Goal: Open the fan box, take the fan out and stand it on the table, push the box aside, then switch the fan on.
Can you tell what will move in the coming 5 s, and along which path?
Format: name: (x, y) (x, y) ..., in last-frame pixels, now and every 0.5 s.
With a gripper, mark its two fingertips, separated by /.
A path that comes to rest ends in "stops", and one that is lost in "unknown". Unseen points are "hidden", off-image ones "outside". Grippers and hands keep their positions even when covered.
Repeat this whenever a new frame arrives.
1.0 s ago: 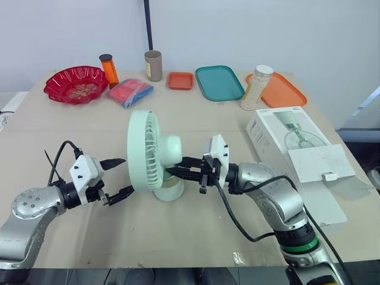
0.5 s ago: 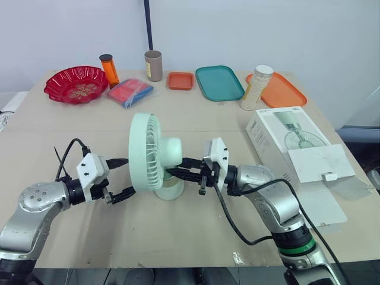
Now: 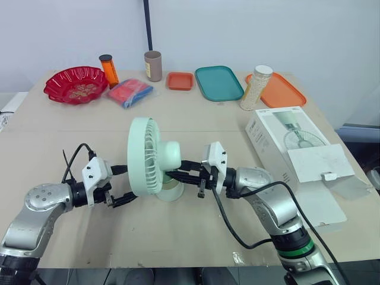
left gripper: (135, 167)/(143, 191) (142, 176)/(143, 179) (147, 177)/(148, 179) (152, 177)/(152, 180) (156, 178)/(157, 180) (157, 177)/(157, 179) (157, 176)/(158, 179) (157, 176)/(158, 179) (157, 176)/(158, 178) (154, 175)/(155, 178) (137, 177)/(137, 179)

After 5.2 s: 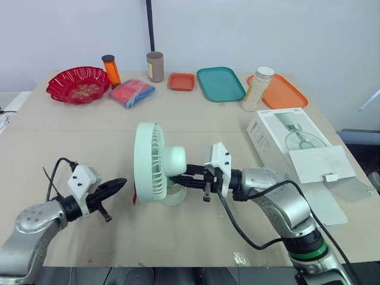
mint green desk fan: (161, 164) (169, 170) (168, 171) (173, 159) (177, 147) (181, 138) stops
left gripper: (126, 179)/(127, 180) (124, 182)/(125, 183) (130, 180)/(131, 182) (132, 174)/(132, 176) (133, 168)/(134, 170) (134, 163)/(135, 165) (135, 161)/(136, 163) (136, 161)/(137, 163) (130, 164)/(135, 171) (120, 169)/(131, 185) (113, 172)/(128, 193)
right gripper: (169, 178)/(172, 168) (176, 184)/(180, 173) (176, 183)/(180, 173) (180, 172)/(184, 162) (184, 161)/(187, 152) (186, 152)/(190, 143) (184, 155)/(190, 137) (185, 160)/(191, 136) (197, 171)/(207, 146) (217, 185)/(233, 162) (228, 194)/(249, 172)

